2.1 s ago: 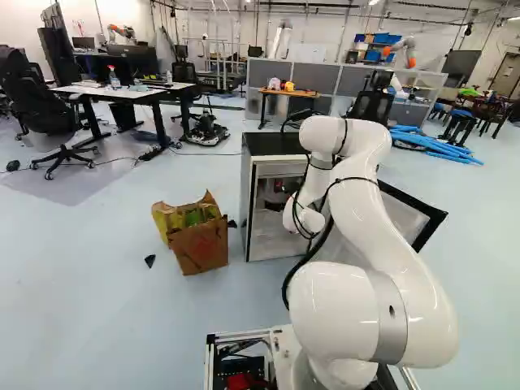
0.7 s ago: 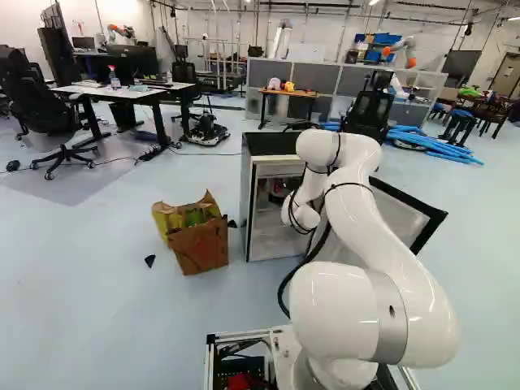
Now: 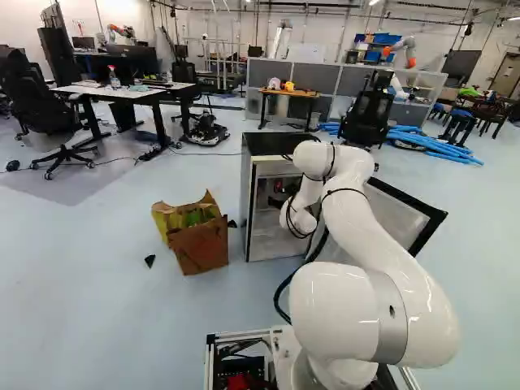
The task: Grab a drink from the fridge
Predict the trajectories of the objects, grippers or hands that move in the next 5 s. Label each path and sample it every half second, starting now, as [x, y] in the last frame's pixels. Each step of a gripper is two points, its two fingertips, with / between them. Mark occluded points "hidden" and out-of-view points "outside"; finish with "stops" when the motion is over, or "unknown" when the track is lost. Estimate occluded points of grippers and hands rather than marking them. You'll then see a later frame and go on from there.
robot's right gripper: [269, 196]/[290, 193] [269, 194]/[289, 191] [268, 192]/[288, 189] [268, 190]/[288, 187] [268, 188]/[288, 185] [269, 186]/[288, 183] stops

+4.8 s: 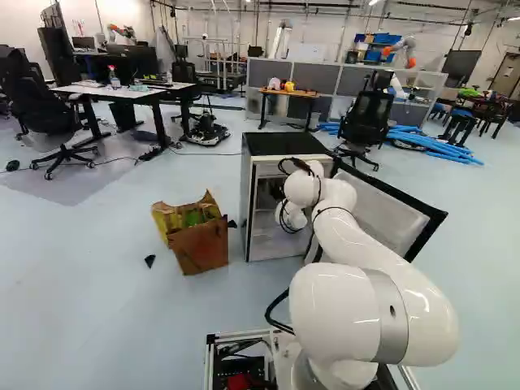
robot's right gripper: [271, 183]/[286, 182] [270, 182]/[285, 180] [270, 182]/[285, 180] [271, 183]/[286, 181] [275, 181]/[281, 181] [274, 183]/[281, 183] [274, 187]/[281, 187] [274, 192]/[281, 191] stops

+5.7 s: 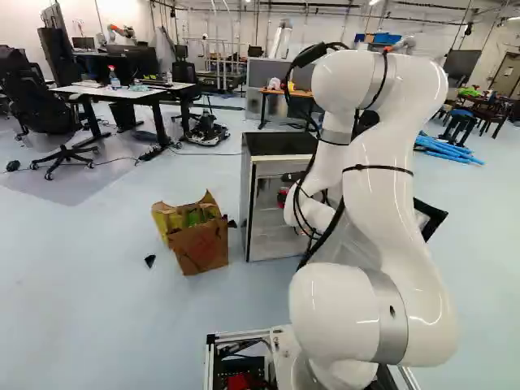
red soda can: [284, 199] [286, 196] [287, 191] [289, 183] [291, 177] [292, 173] [292, 171] [292, 163] [294, 154] [294, 149] [293, 145]
robot's right gripper: [278, 193]/[288, 193] [280, 191]/[289, 191] [281, 184]/[291, 184] [282, 178]/[292, 177] [283, 171]/[293, 170] [284, 167]/[294, 166] [284, 164]/[295, 163] [285, 158]/[296, 157] [287, 148]/[298, 148] [288, 140]/[299, 140] [288, 138]/[299, 138]

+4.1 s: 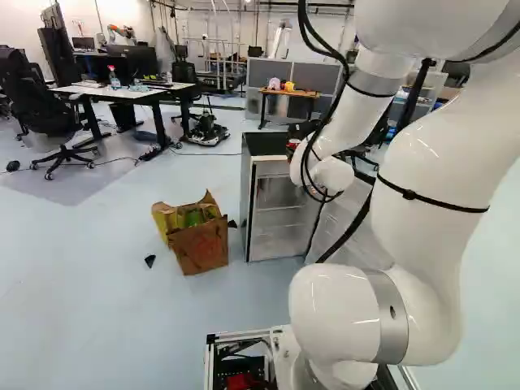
robot's right gripper: [287, 146]/[298, 146] [288, 140]/[299, 139] [288, 138]/[298, 137] [287, 136]/[297, 136] [285, 136]/[295, 136] [283, 135]/[292, 135] [280, 132]/[289, 132] [277, 130]/[285, 130] [276, 130]/[285, 130] [274, 130]/[286, 131] [269, 132]/[294, 133]

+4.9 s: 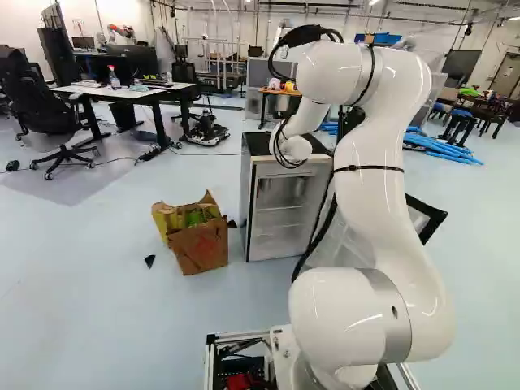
robot's right gripper: [269, 132]/[293, 132] [271, 134]/[296, 134] [277, 132]/[304, 132] [289, 131]/[318, 133] [306, 134]/[336, 140] [324, 140]/[354, 150] [336, 142]/[367, 153] [348, 147]/[379, 160] [359, 154]/[391, 168] [368, 159]/[399, 174] [375, 162]/[405, 179]

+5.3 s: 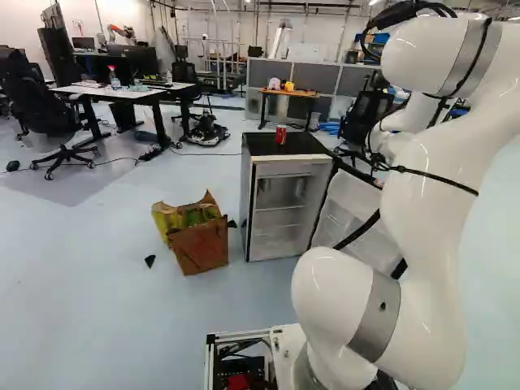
mini fridge door: [370, 230] [370, 230] [370, 230] [370, 230] [369, 230] [364, 232] [352, 234] [339, 237] [328, 238] [320, 239] [314, 240]
robot's right gripper: [377, 164]/[406, 180] [376, 166]/[404, 182] [371, 172]/[398, 188] [368, 175]/[396, 192] [367, 179]/[394, 196] [364, 182]/[392, 200] [361, 185]/[389, 204] [358, 187]/[386, 206] [354, 188]/[383, 207] [349, 190]/[378, 209] [342, 192]/[373, 211]

